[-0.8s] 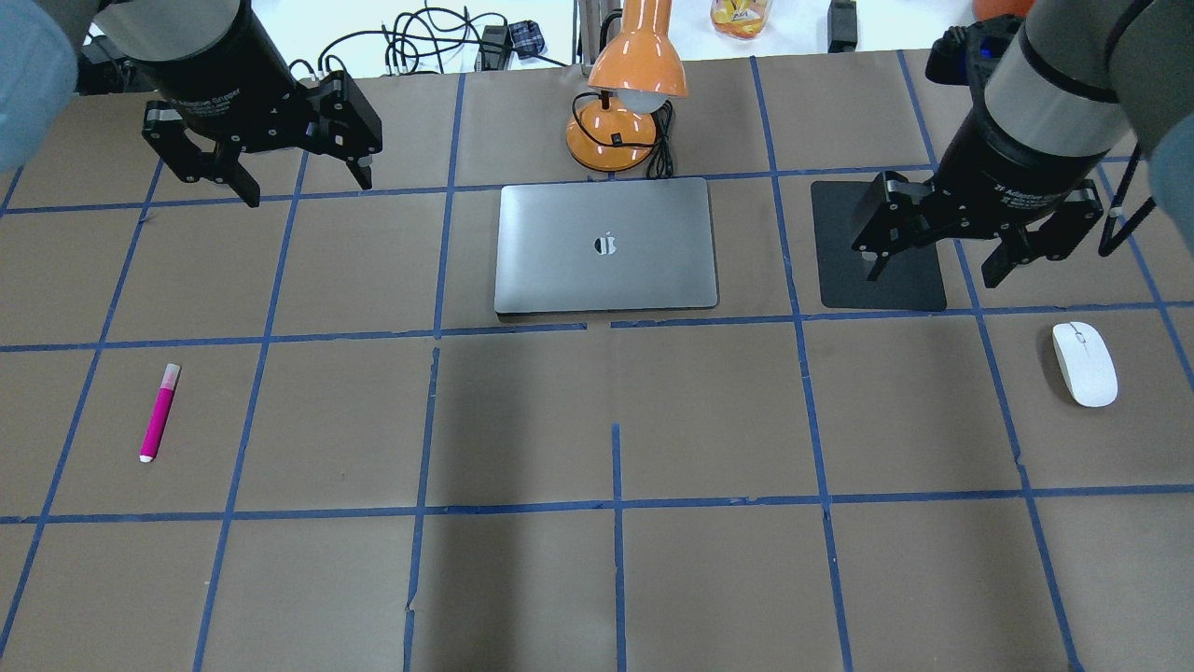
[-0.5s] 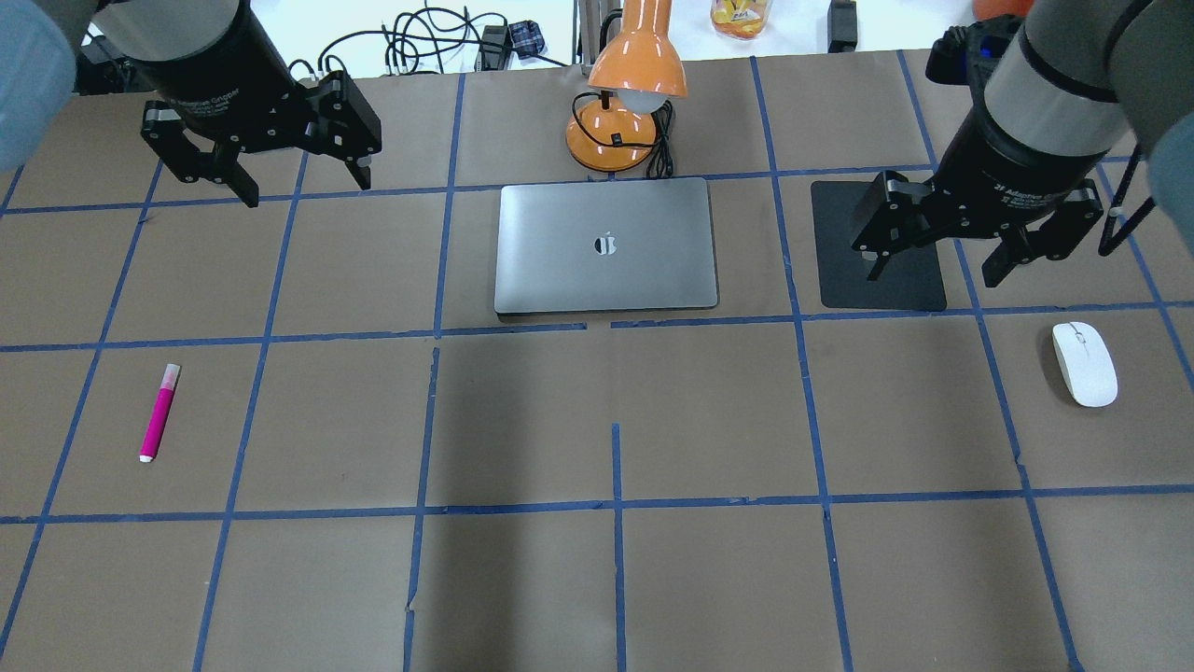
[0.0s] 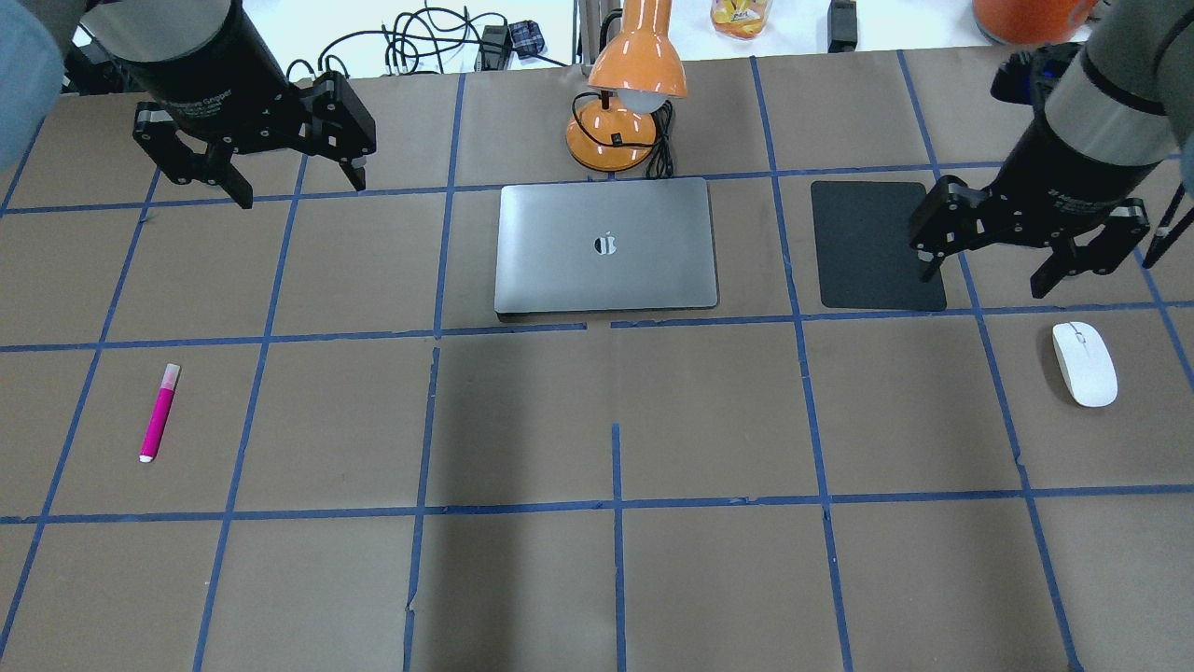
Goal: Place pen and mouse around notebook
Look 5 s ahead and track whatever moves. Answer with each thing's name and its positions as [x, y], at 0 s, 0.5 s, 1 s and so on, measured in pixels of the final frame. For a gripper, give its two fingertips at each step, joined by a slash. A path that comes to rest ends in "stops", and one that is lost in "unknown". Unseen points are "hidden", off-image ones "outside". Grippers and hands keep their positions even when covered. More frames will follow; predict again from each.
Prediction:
pink pen: [160, 413] [160, 413] [160, 413] [160, 413] [160, 413] [160, 413] [160, 413] [160, 413] [156, 410] [166, 400] [223, 368]
robot's left gripper: [255, 201]/[358, 184] [242, 207]/[346, 189] [148, 214]/[248, 204] [39, 271]/[124, 266] [65, 359]/[134, 358] [116, 409]/[179, 411] [121, 410]/[182, 412] [133, 414]/[186, 416] [150, 417]/[179, 417] [152, 408]/[168, 408] [192, 374]/[210, 371]
robot's right gripper: [928, 275]/[1030, 289] [1006, 278]/[1097, 290] [1067, 301]/[1150, 305] [1079, 315]/[1155, 315] [1072, 322]/[1145, 321] [1067, 324]/[1138, 321] [1061, 329]/[1130, 326] [1054, 340]/[1121, 337] [1050, 349]/[1117, 347] stops

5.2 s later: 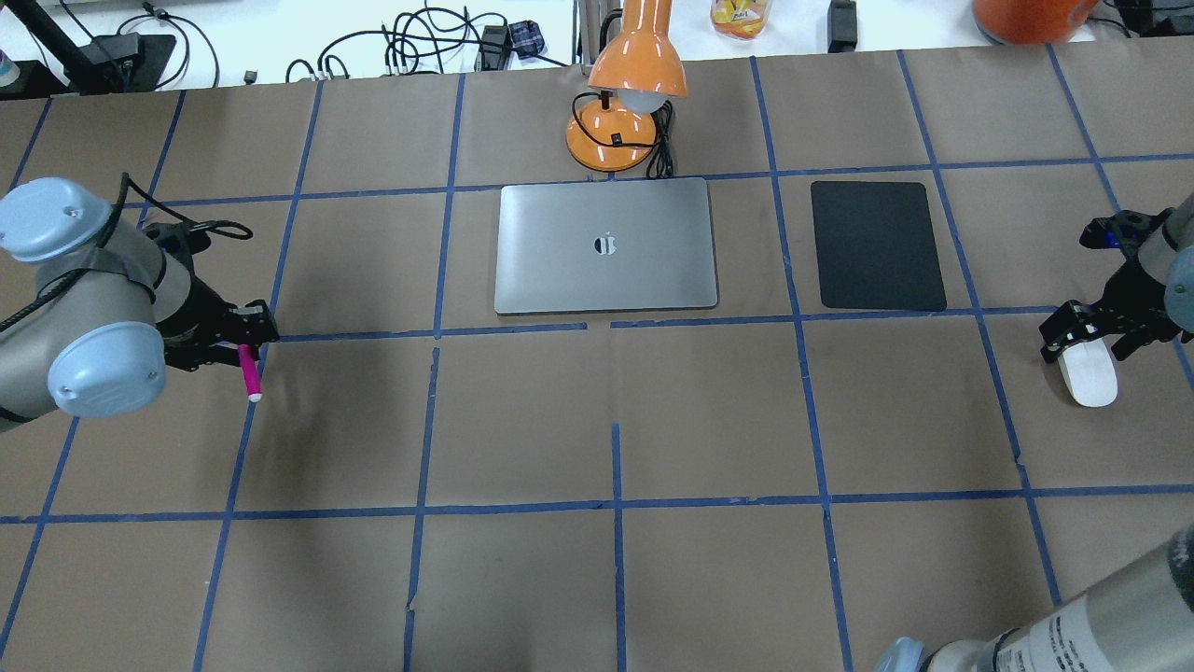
pink pen: [246, 355] [421, 354] [555, 373] [611, 405] stops
white computer mouse: [1084, 364] [1085, 364] [1092, 364] [1115, 336] [1060, 281] [975, 234] [922, 215] [902, 218] [881, 222] [871, 224] [871, 224]
robot's left gripper: [244, 363]/[261, 357] [427, 362]/[440, 349] [562, 377]/[566, 360] [611, 412]/[613, 395] [592, 406]/[616, 352] [506, 312]/[576, 267] [380, 265]/[474, 246] [322, 239]/[422, 236] [315, 242]/[416, 244] stops
robot's right gripper: [1049, 357]/[1115, 355] [1052, 358]/[1111, 356] [1061, 359]/[1103, 358] [1078, 332]/[1122, 329] [1029, 275]/[1075, 273] [942, 215]/[986, 216] [880, 210]/[921, 212] [855, 220]/[894, 223] [849, 216]/[894, 215] [860, 196]/[925, 195] [892, 205]/[979, 209]

